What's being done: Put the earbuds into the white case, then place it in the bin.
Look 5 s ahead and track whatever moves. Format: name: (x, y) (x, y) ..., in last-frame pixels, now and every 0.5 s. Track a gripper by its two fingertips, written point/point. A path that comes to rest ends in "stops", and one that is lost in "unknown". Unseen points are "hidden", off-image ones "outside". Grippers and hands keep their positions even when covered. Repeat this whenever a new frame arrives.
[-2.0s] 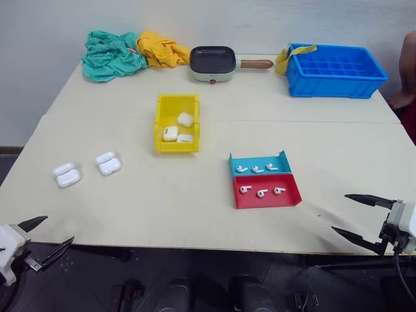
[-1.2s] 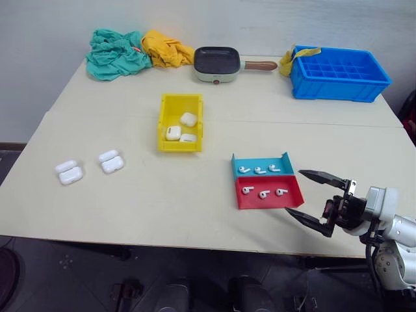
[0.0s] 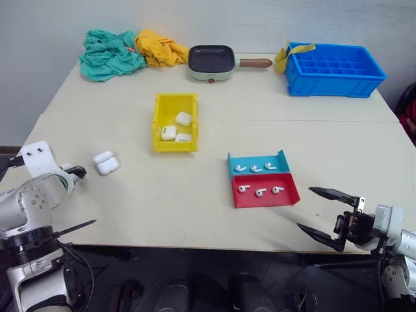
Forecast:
white earbud case: (64, 175) (64, 175) (62, 167) (106, 140) (202, 151) (218, 185) stops
white earbud: (277, 189) (277, 189) (277, 190) (280, 191) (280, 191) (282, 191) stops
left gripper: (43, 178)/(84, 171) (45, 180)/(86, 172) (51, 175)/(75, 169) (95, 144)/(121, 147) (196, 145)/(215, 168) (214, 174)/(228, 205) stops
right gripper: (309, 188)/(296, 223) (308, 185)/(294, 220) (309, 188)/(296, 223) (337, 210)/(322, 243) (358, 214)/(345, 247) (319, 191)/(315, 221) (290, 185)/(288, 201) (282, 185)/(282, 196) (280, 187)/(281, 197) (282, 188)/(283, 197) (285, 189)/(285, 196)

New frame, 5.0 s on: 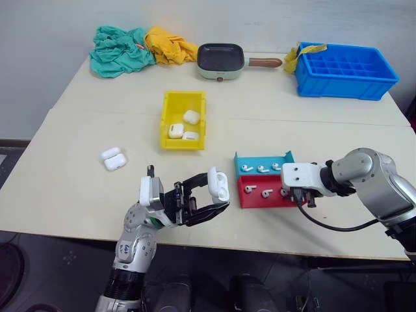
white earbud case: (218, 185) (218, 184) (223, 173) (227, 162) (227, 163) (228, 168) (218, 172) (201, 176) (193, 175) (197, 174) (199, 174)
white earbud: (285, 192) (288, 192) (274, 166) (253, 141) (240, 149) (237, 156) (225, 162) (206, 169) (196, 169) (200, 167) (202, 167)
left gripper: (214, 175)/(229, 203) (214, 173)/(230, 201) (217, 165)/(233, 193) (220, 155)/(238, 183) (220, 156)/(238, 185) (222, 160)/(238, 189) (212, 163)/(228, 191) (196, 168)/(210, 192) (188, 167)/(203, 190) (192, 166)/(208, 189) (194, 166)/(211, 189)
right gripper: (285, 189)/(285, 196) (286, 188)/(286, 195) (271, 160)/(269, 170) (250, 132)/(246, 146) (237, 140)/(233, 154) (235, 147)/(231, 160) (282, 163)/(271, 178) (359, 185)/(337, 204) (347, 168)/(327, 192) (285, 143)/(278, 168) (277, 155)/(275, 170)

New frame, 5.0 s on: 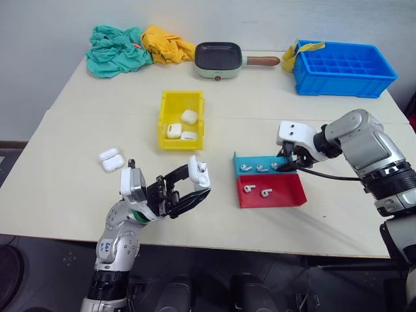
white earbud case: (199, 174) (202, 175) (200, 175) (199, 175) (204, 169) (212, 161) (217, 157) (216, 157) (216, 159) (225, 176) (227, 179)
white earbud: (202, 167) (205, 168) (204, 168) (202, 168) (208, 162) (216, 155) (222, 151) (221, 150) (219, 153) hidden hidden
white earbud: (276, 166) (275, 168) (275, 168) (274, 168) (265, 161) (252, 151) (231, 151) (221, 157) (220, 163) hidden hidden
left gripper: (194, 166)/(211, 189) (196, 167)/(213, 191) (194, 167)/(212, 190) (193, 167)/(211, 190) (198, 161)/(216, 185) (205, 153)/(223, 179) (211, 149)/(229, 175) (210, 149)/(228, 174) (209, 152)/(226, 175) (222, 166)/(232, 191) (226, 166)/(233, 192)
right gripper: (278, 155)/(276, 170) (275, 160)/(274, 171) (274, 162)/(273, 171) (274, 164)/(273, 172) (264, 156)/(263, 165) (250, 145)/(249, 156) (229, 145)/(228, 156) (221, 150)/(220, 167) (227, 159)/(228, 188) (232, 161)/(232, 169) (252, 179)/(251, 183)

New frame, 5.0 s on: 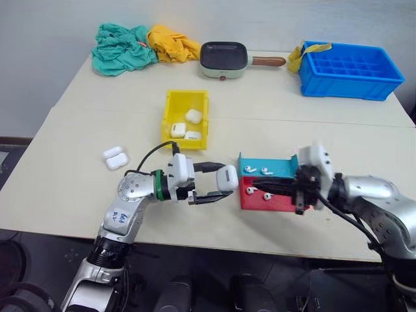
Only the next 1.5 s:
white earbud case: (227, 179) (192, 106) (176, 109) (184, 125)
left gripper: (226, 166)/(233, 192) (183, 101)/(203, 114) (168, 103)/(187, 114) (134, 132)/(152, 161)
right gripper: (254, 181)/(253, 185) (343, 148)/(315, 172) (323, 150)/(294, 181) (329, 168)/(309, 200)

